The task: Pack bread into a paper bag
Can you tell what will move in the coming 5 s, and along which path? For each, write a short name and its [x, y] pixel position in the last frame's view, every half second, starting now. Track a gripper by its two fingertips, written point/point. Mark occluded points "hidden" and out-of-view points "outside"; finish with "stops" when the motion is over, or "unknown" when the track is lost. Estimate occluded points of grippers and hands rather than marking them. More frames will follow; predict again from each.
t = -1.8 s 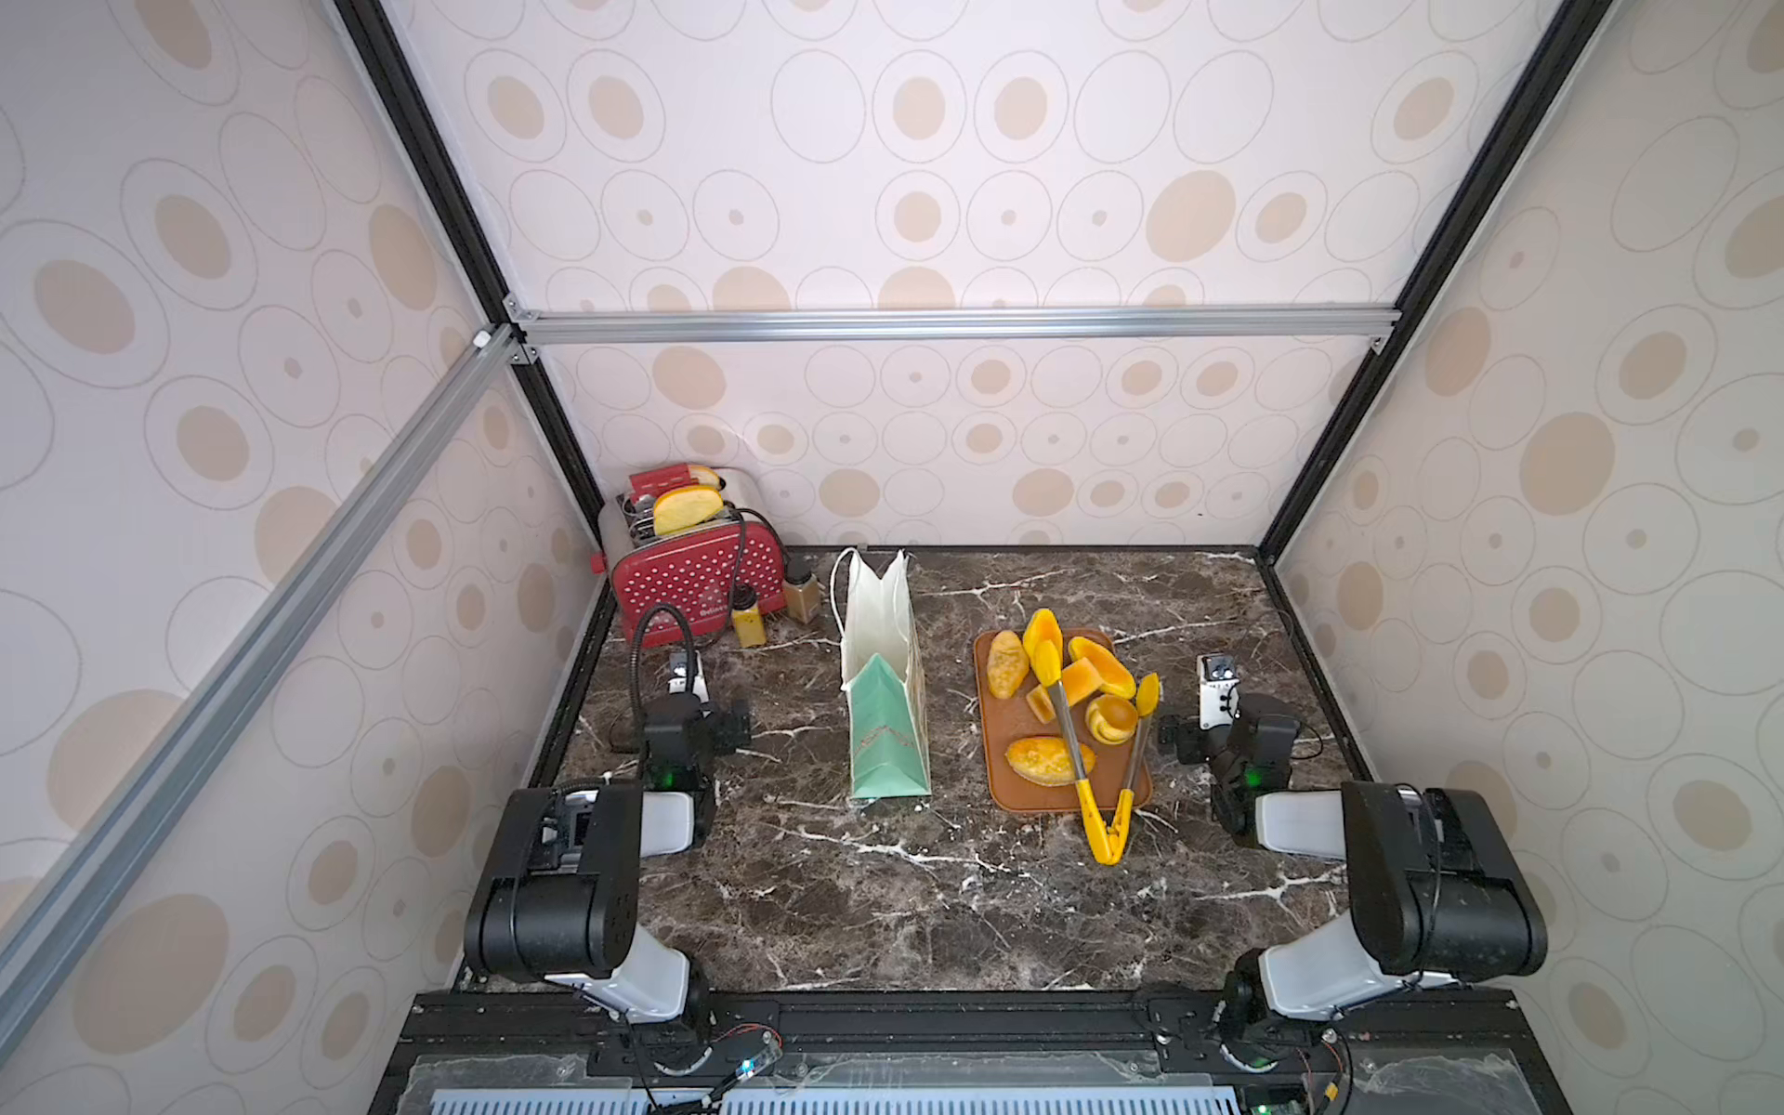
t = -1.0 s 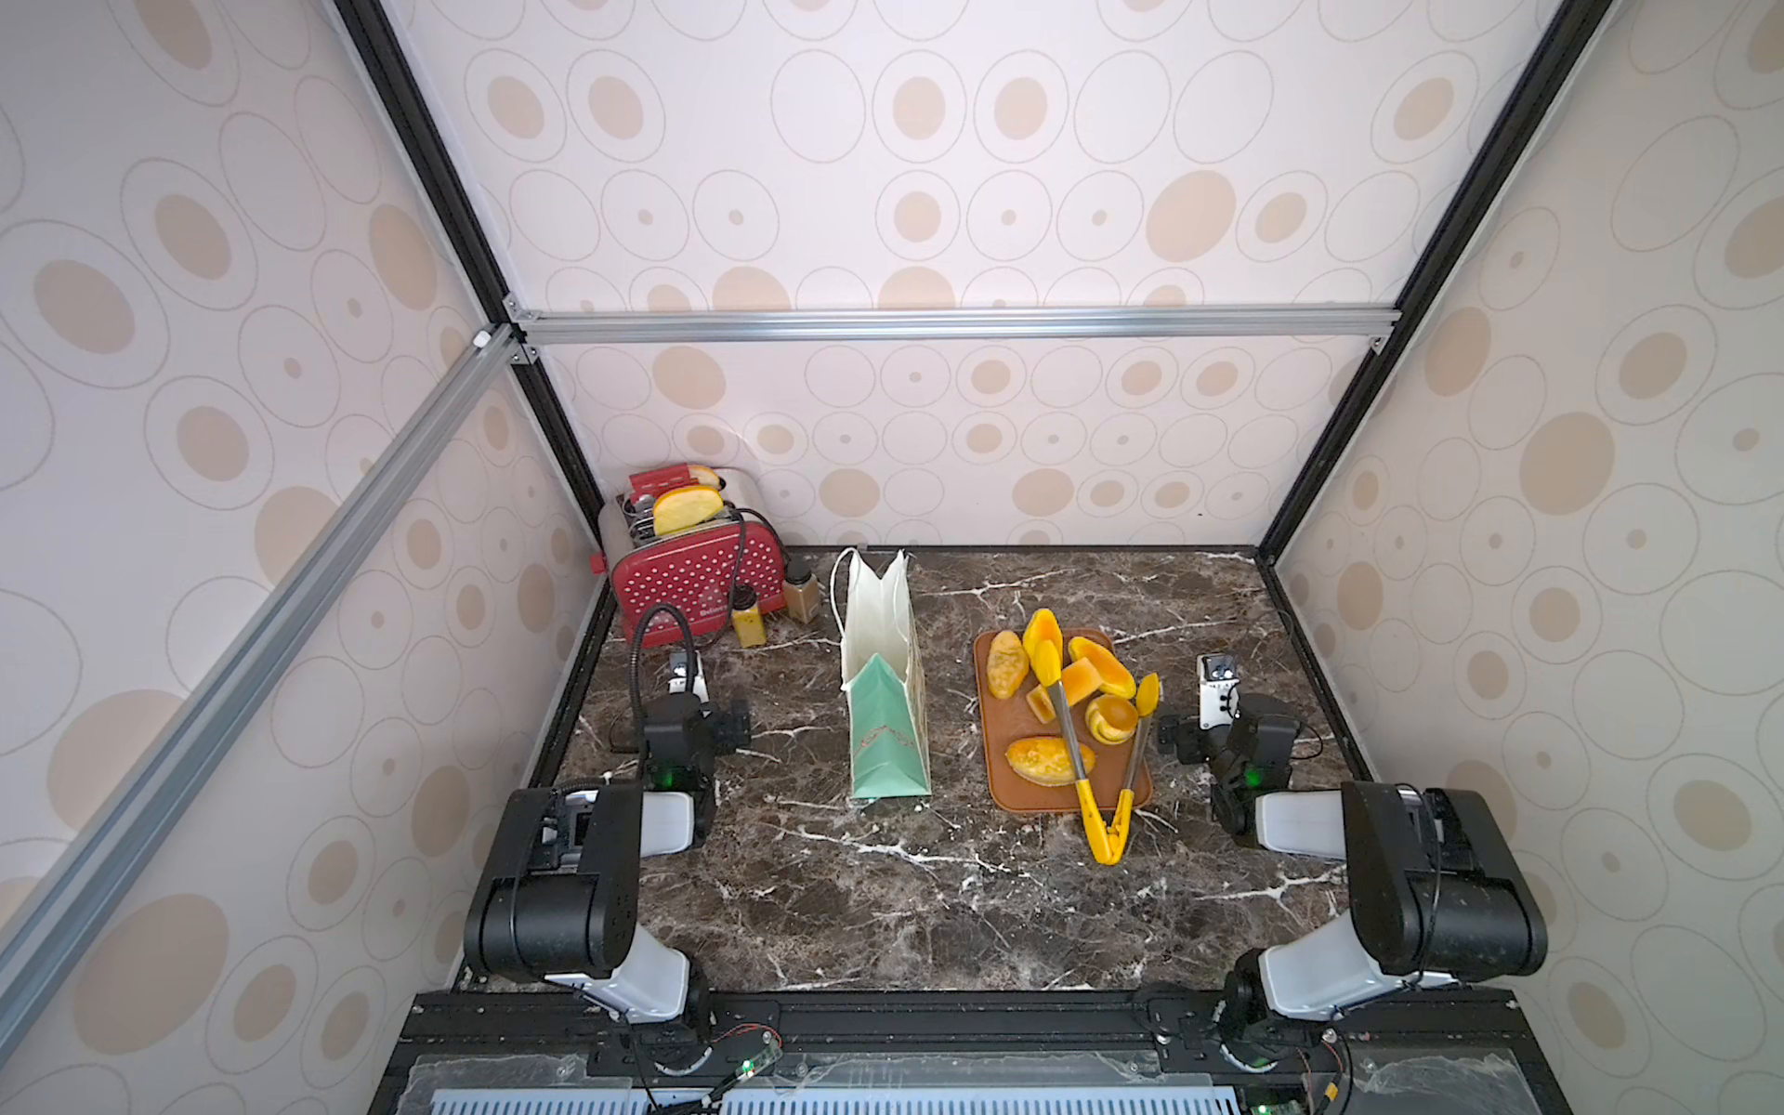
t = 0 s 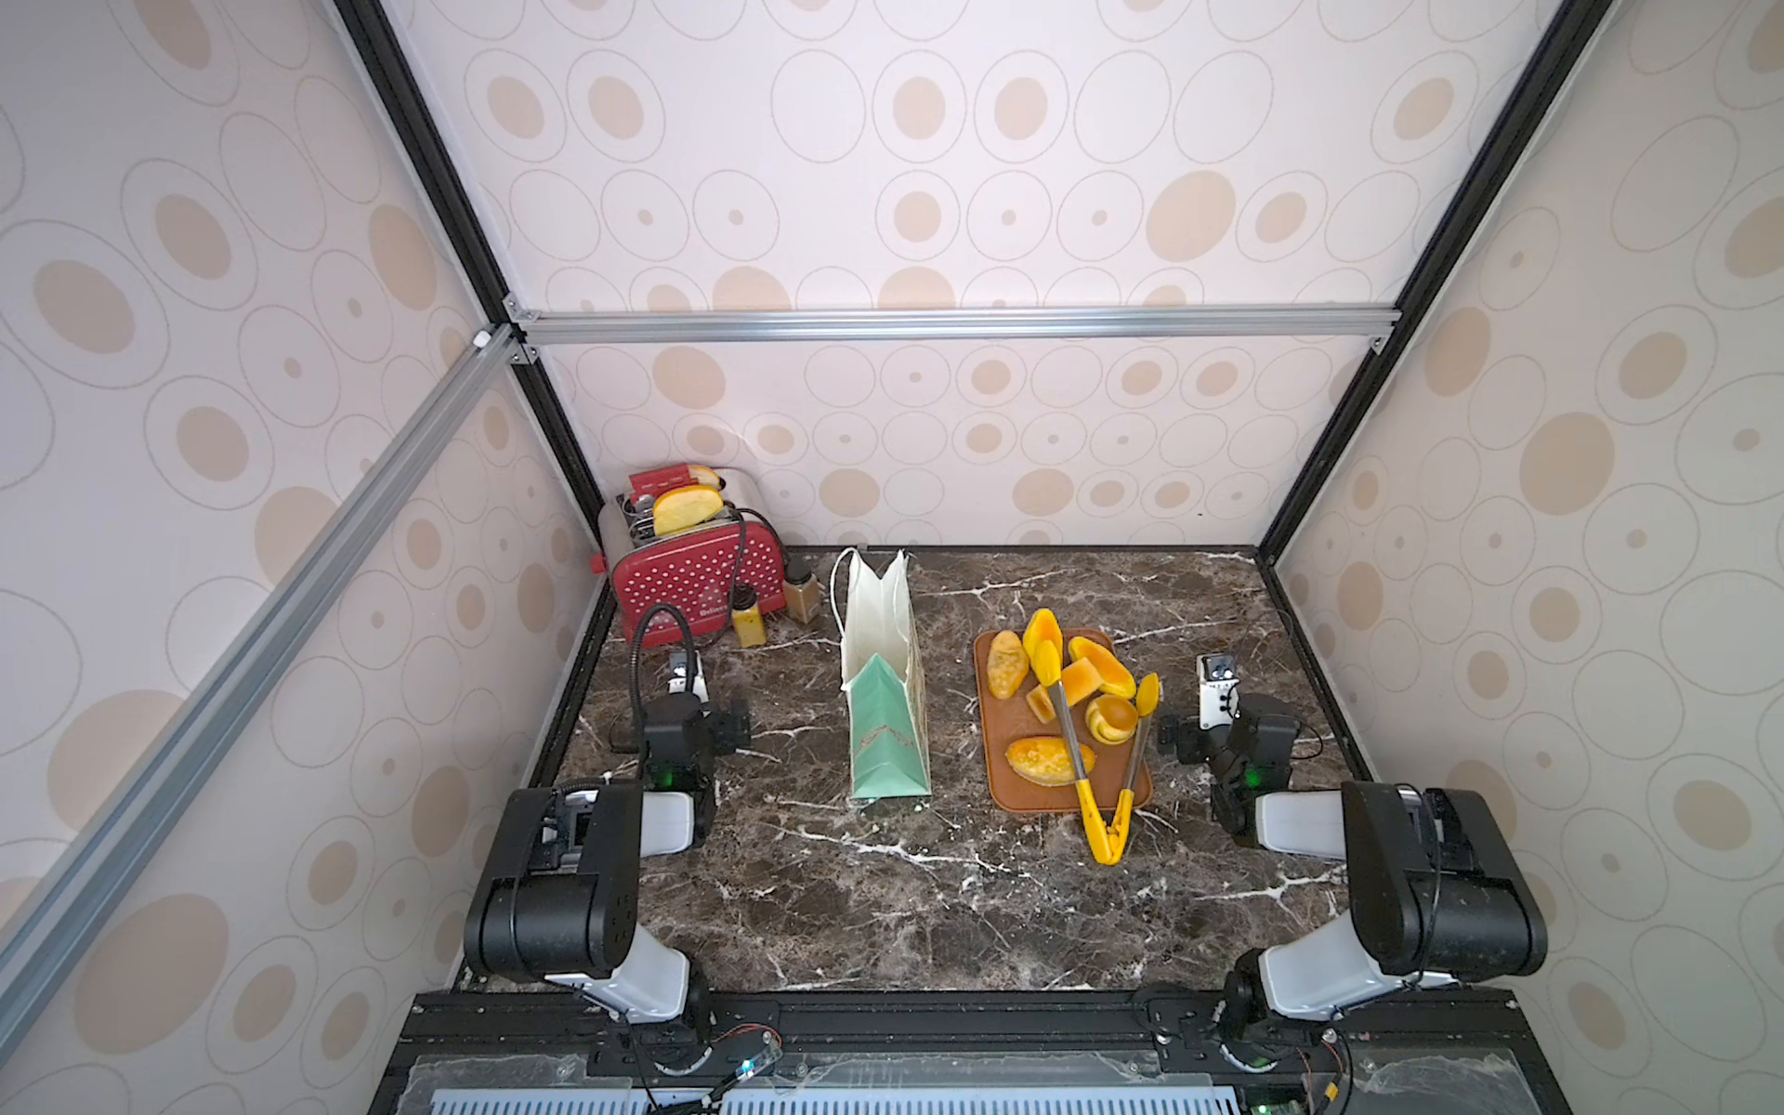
left gripper: [747, 739]/[750, 711] [733, 681]/[731, 646] [762, 676]/[754, 633] [792, 689]/[783, 644] [799, 688]/[790, 642] [801, 683]/[792, 637] stops
right gripper: [1160, 750]/[1157, 722] [1178, 710]/[1175, 678] [1155, 749]/[1157, 707] [1106, 826]/[1113, 781] [1088, 837]/[1099, 794] [1079, 832]/[1094, 789] [1069, 826]/[1088, 784] [1066, 823]/[1087, 783] [1070, 824]/[1090, 785] stops

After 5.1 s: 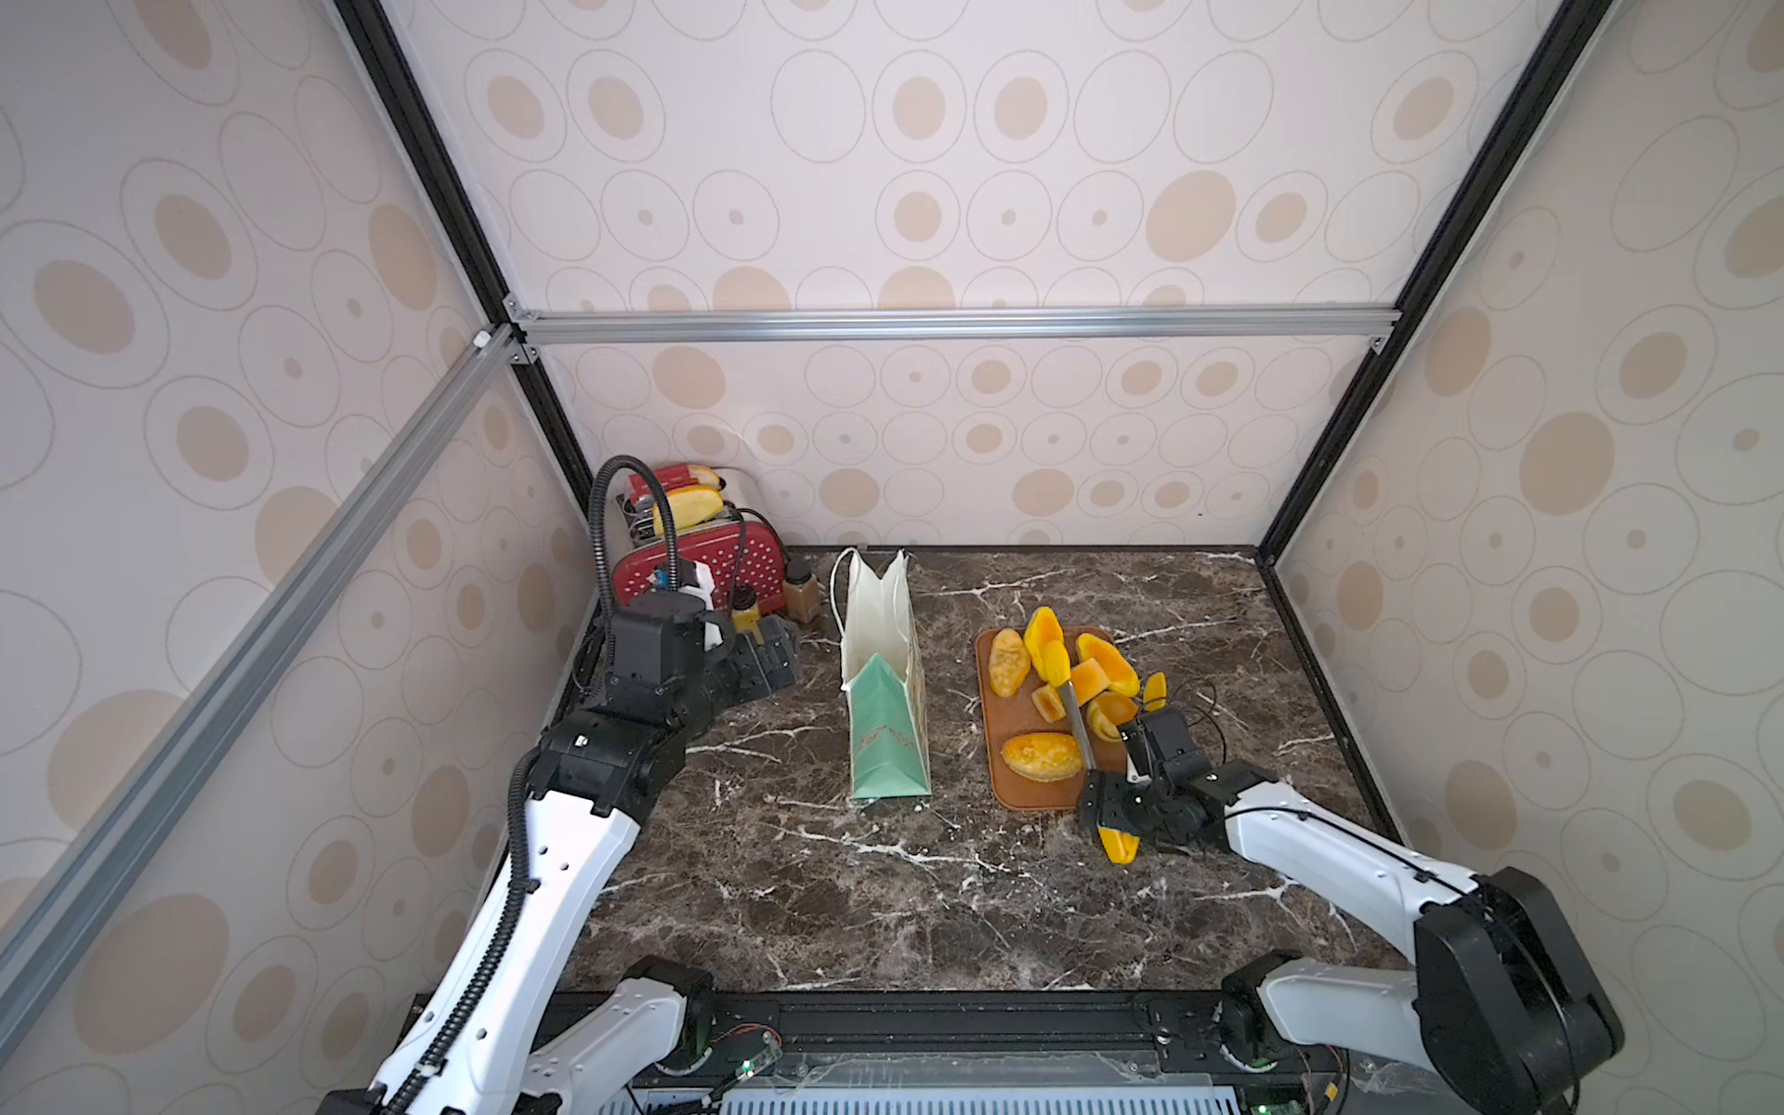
yellow and steel tongs: [1109, 758] [1109, 755] [1106, 752] [1103, 749] [1100, 746] [1103, 743] [1135, 748] [1170, 742] [1204, 745] [1211, 754] [1196, 747]
right gripper: [1081, 817]/[1101, 778] [1084, 811]/[1104, 772] [1082, 807]/[1103, 769] [1080, 803]/[1102, 766] [1079, 798]/[1101, 763] [1085, 796]/[1105, 765] [1117, 796]/[1135, 762] [1154, 796]/[1171, 758] [1181, 800]/[1199, 763] [1180, 794]/[1205, 764] [1163, 780]/[1197, 755]

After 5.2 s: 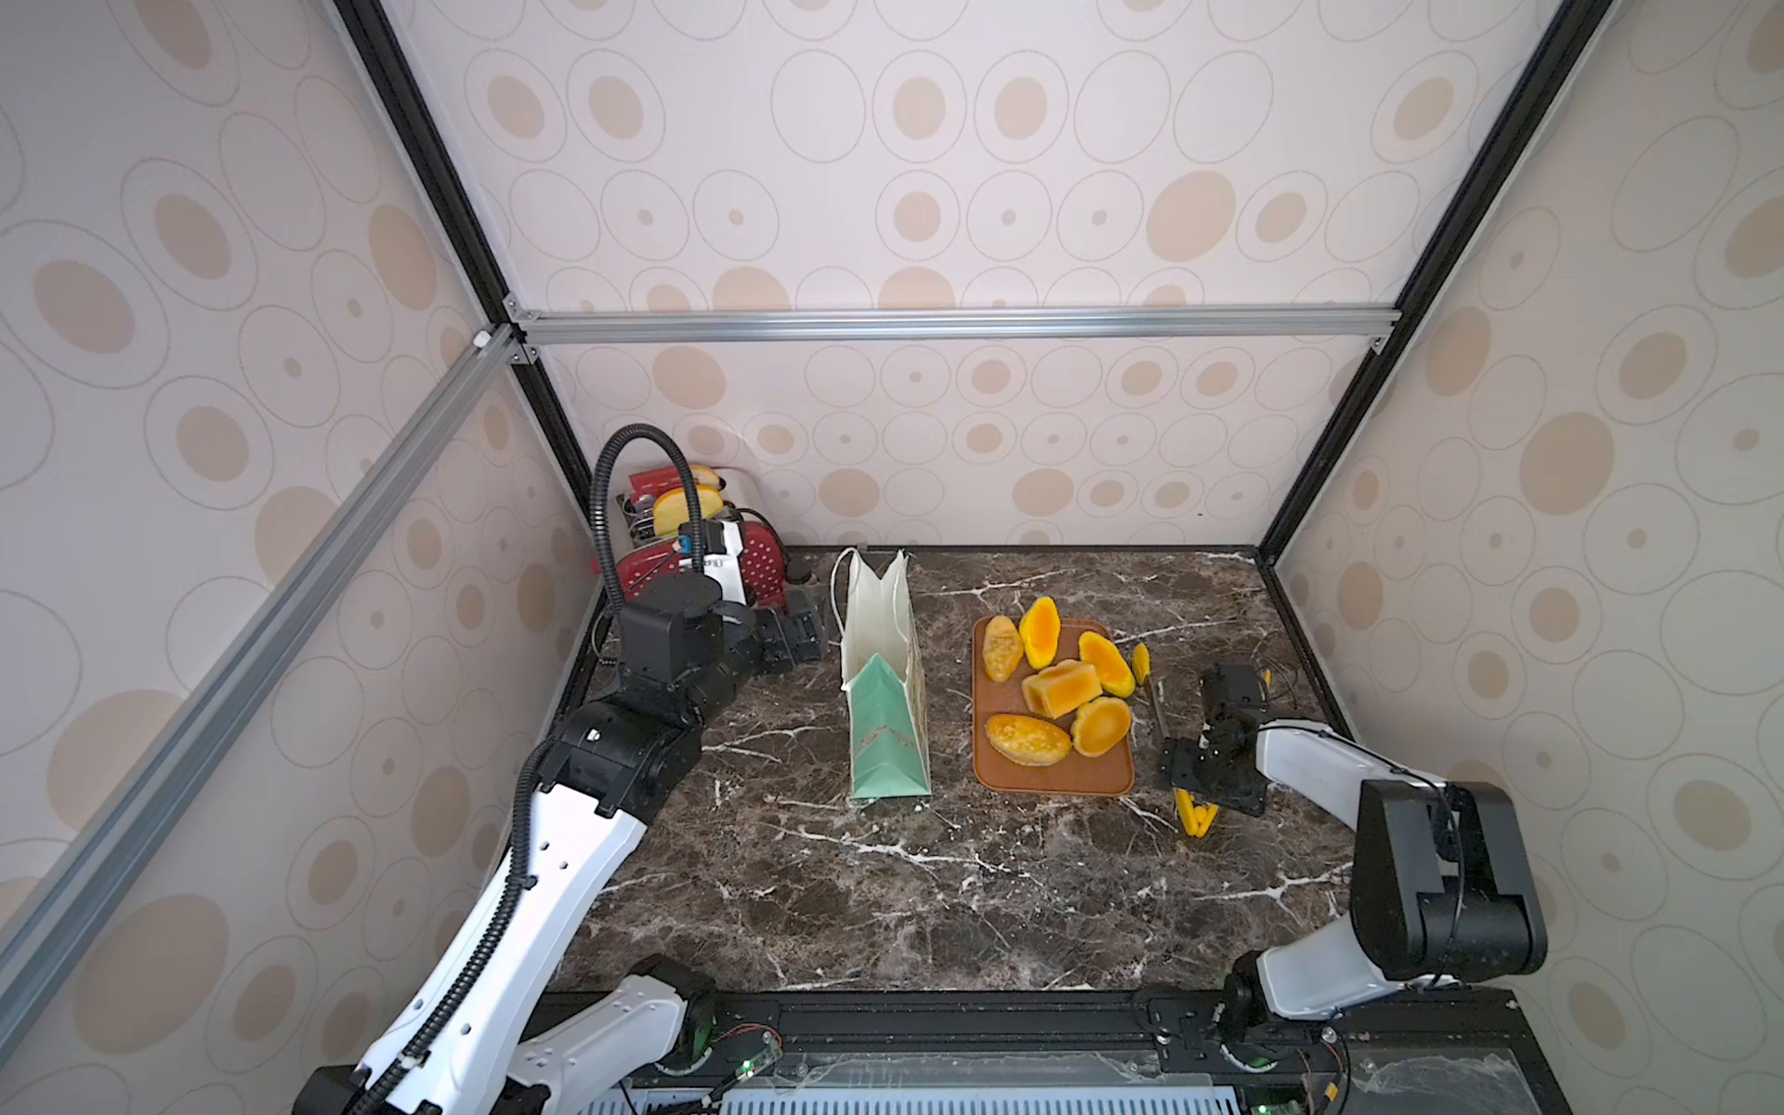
yellow and steel tongs: [1196, 744] [1197, 740] [1190, 735] [1187, 733] [1195, 732] [1207, 730] [1202, 702] [1167, 677] [1123, 655] [1102, 628] [1079, 644]
left gripper: [825, 652]/[817, 605] [824, 653]/[816, 606] [819, 658]/[813, 611] [817, 661]/[811, 613] [813, 661]/[808, 613] [808, 661]/[803, 613] [817, 648]/[810, 594] [826, 627]/[819, 572] stops
right gripper: [1160, 778]/[1196, 753] [1156, 764]/[1189, 739] [1152, 764]/[1185, 739] [1155, 764]/[1185, 739] [1170, 762]/[1195, 735] [1190, 758]/[1210, 730] [1193, 740]/[1213, 710] [1165, 713]/[1185, 683] [1126, 681]/[1145, 654] [1102, 645]/[1122, 620] [1081, 658]/[1104, 630]

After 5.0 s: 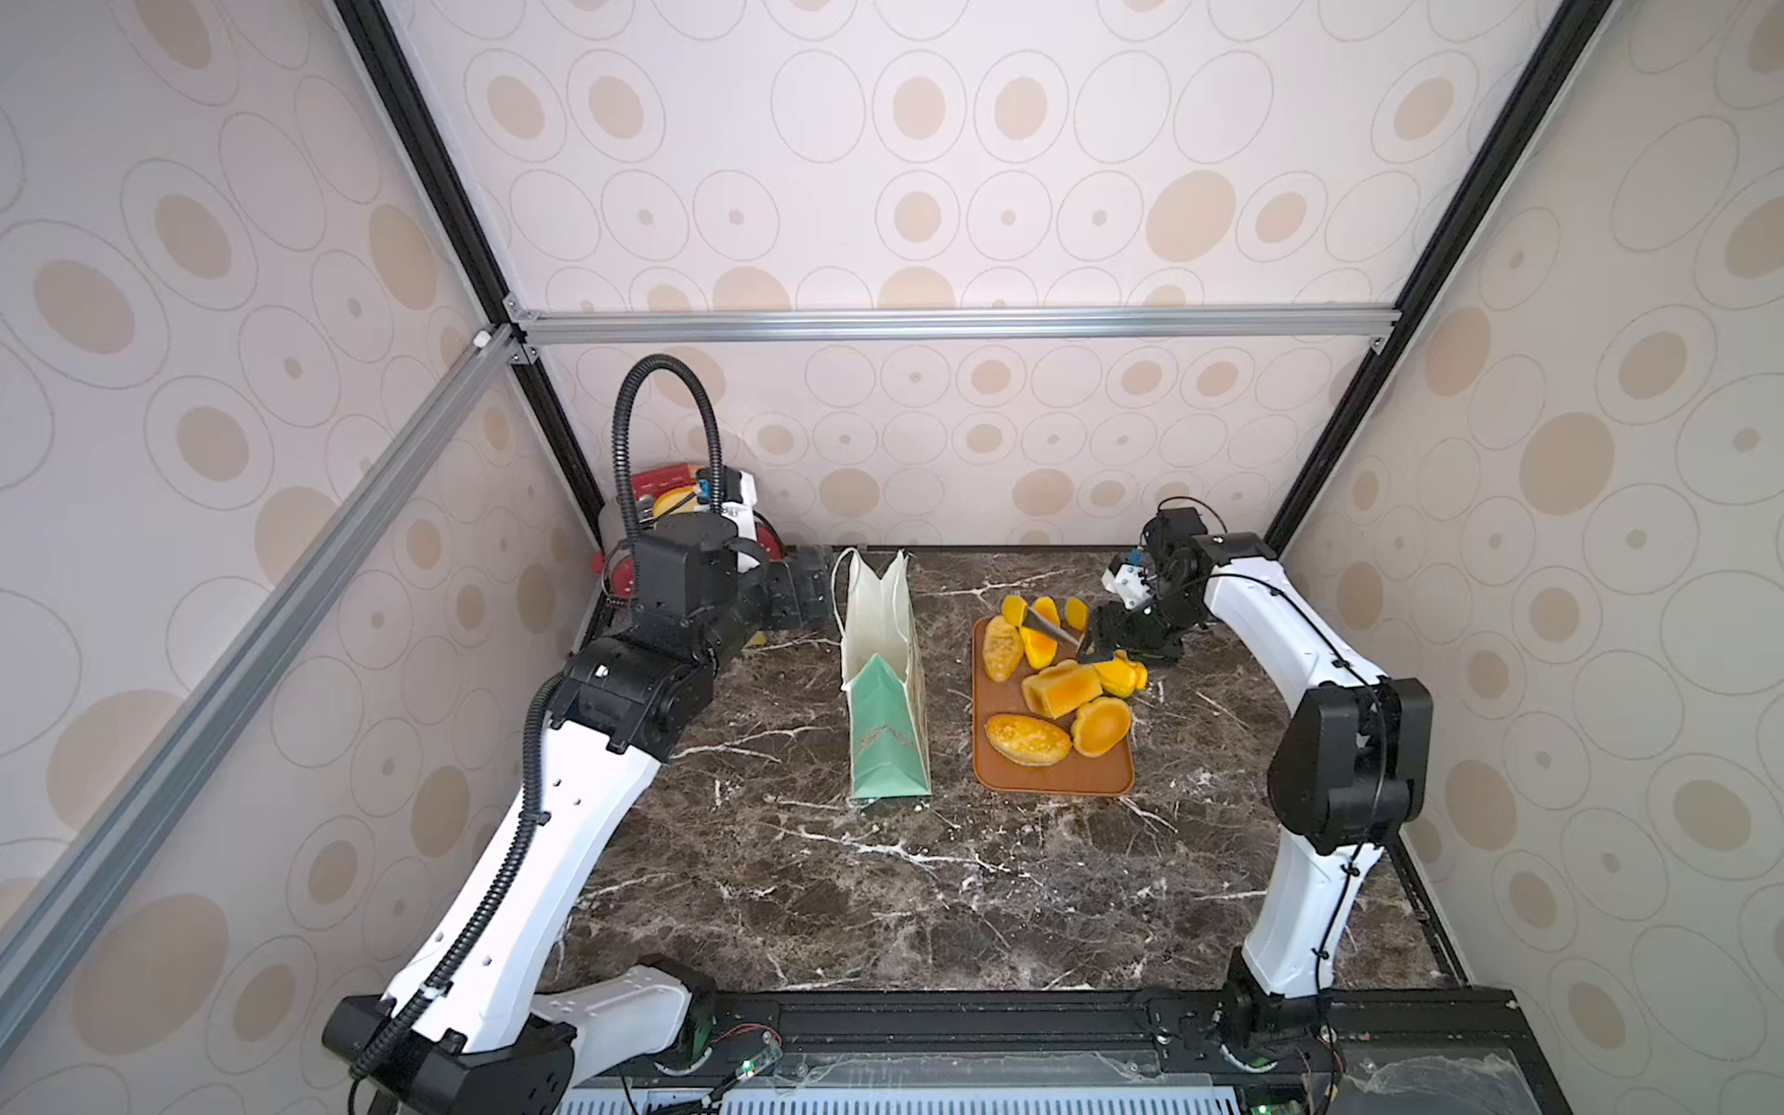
yellow and steel tongs: [1079, 644] [1086, 644] [1101, 614] [1104, 546] [1005, 529] [961, 554] [974, 586] [1014, 578] [1130, 580] [1092, 655] [1064, 720]
orange oval bread slice: [1040, 630] [1043, 630] [1052, 594] [1049, 512] [917, 488] [863, 516] [873, 560] hidden hidden hidden hidden
left gripper: [833, 616]/[828, 560] [828, 633]/[822, 581] [826, 645]/[820, 597] [828, 647]/[823, 600] [831, 653]/[825, 605] [833, 655]/[828, 608] stops
right gripper: [1081, 658]/[1104, 630] [1086, 656]/[1107, 632] [1099, 631]/[1118, 608] [1106, 580]/[1126, 555] [1025, 583]/[1051, 557] [984, 608]/[1012, 579] [983, 636]/[1018, 598] [1021, 629]/[1060, 592] [1125, 625]/[1161, 596] [1089, 676]/[1115, 644] [1058, 664]/[1076, 623]

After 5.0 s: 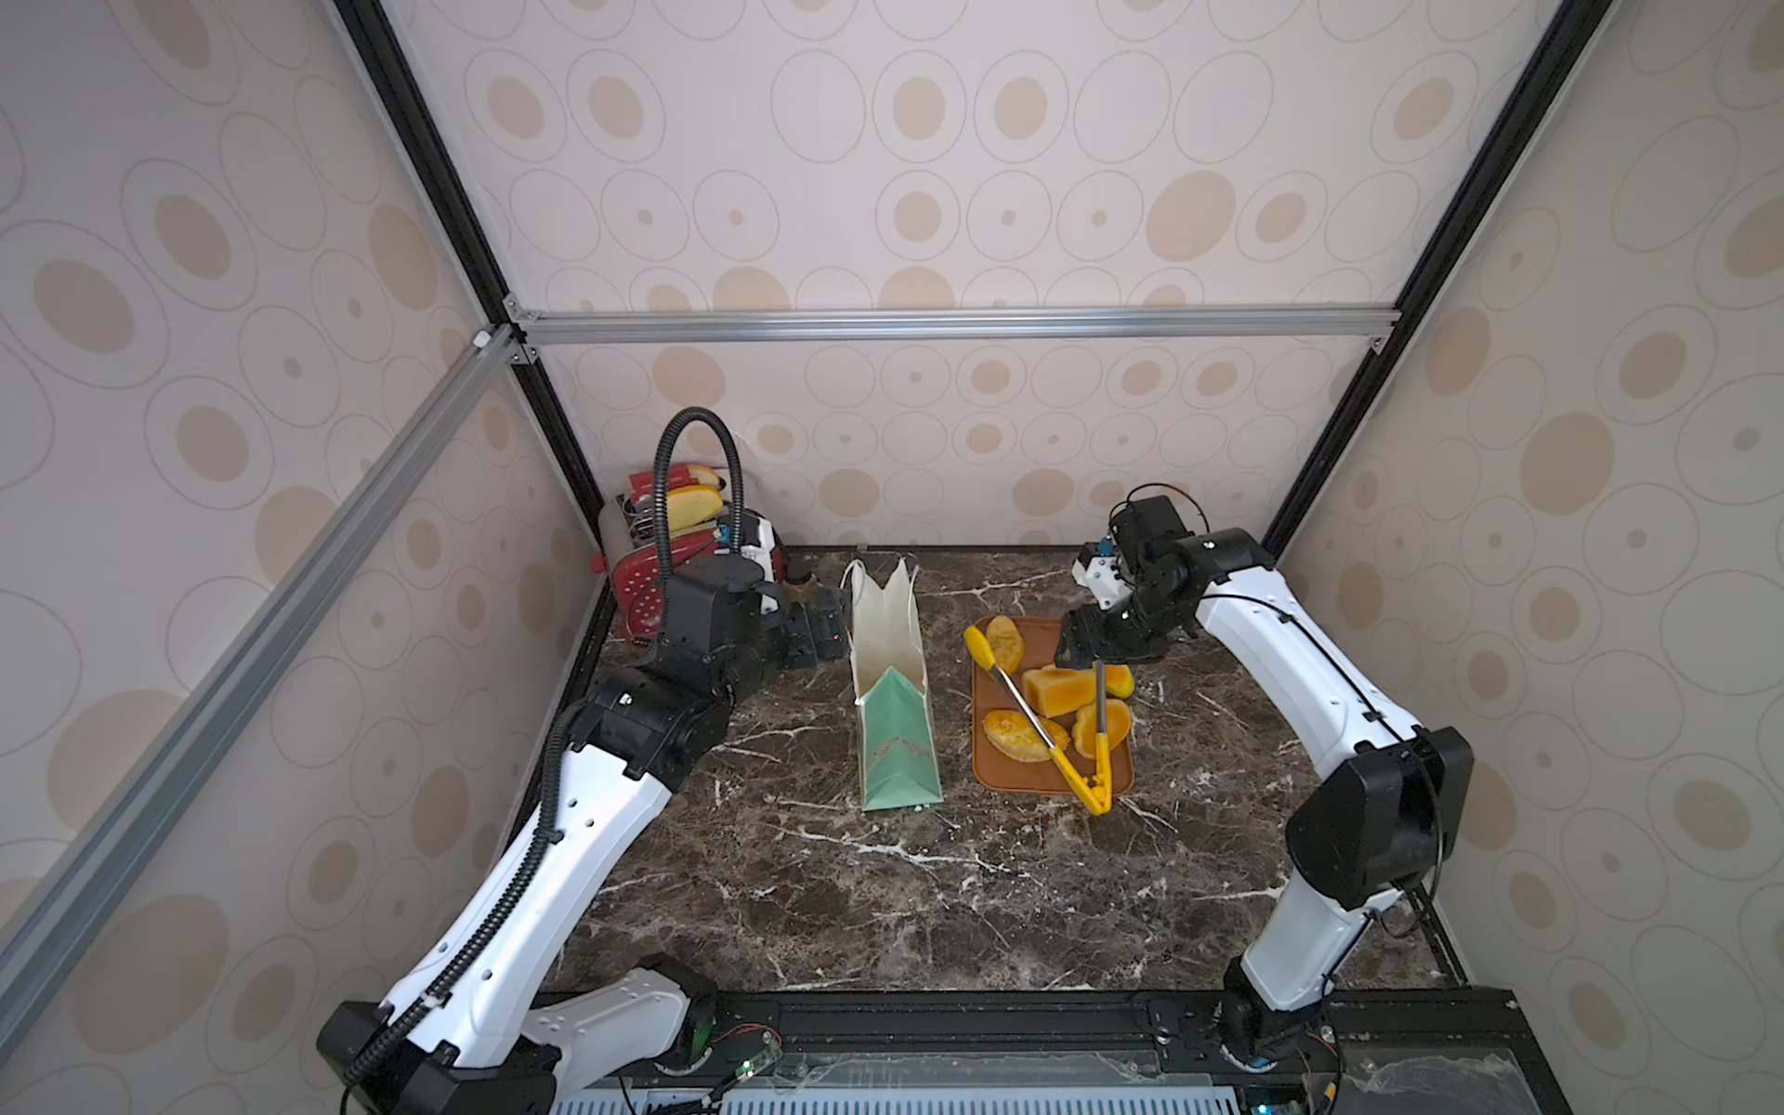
round bread slice: [1101, 725] [1109, 724] [1109, 722] [1109, 722] [1109, 722] [1109, 722] [1109, 722] [1111, 725] [1112, 738] [1112, 749] [1111, 759]
right gripper: [1056, 663]/[1073, 622] [1058, 715]/[1075, 675] [1094, 768]/[1114, 732] [1085, 773]/[1112, 739] [1075, 779]/[1110, 743] [1074, 780]/[1108, 746] [1079, 777]/[1111, 745] [1086, 770]/[1112, 741] [1092, 768]/[1112, 739] [1089, 769]/[1109, 739] [1099, 744]/[1105, 714]

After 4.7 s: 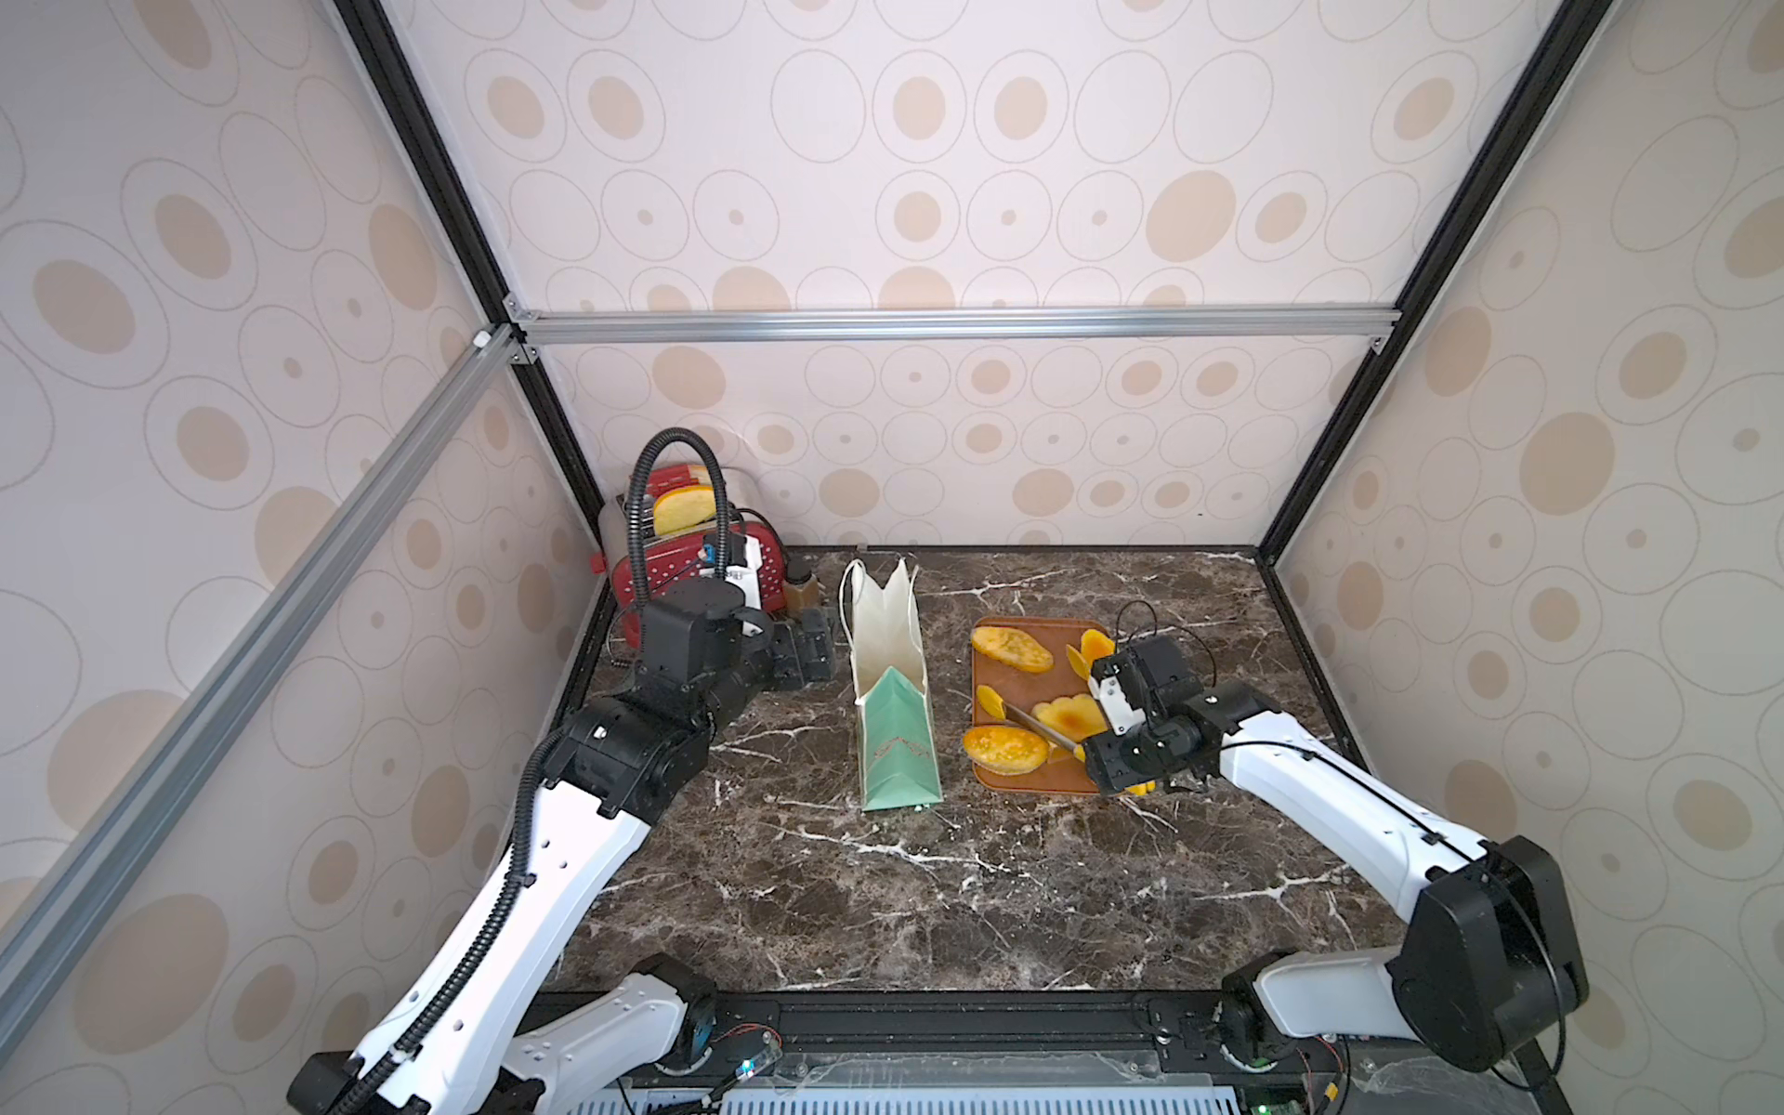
right gripper: [1087, 769]/[1107, 739] [1107, 728]/[1104, 697] [1109, 728]/[1107, 694] [1090, 778]/[1109, 736] [1094, 779]/[1112, 737] [1098, 780]/[1115, 739] [1107, 782]/[1122, 740] [1112, 783]/[1126, 741] [1108, 781]/[1124, 741] [1101, 780]/[1120, 741] [1093, 782]/[1114, 745]

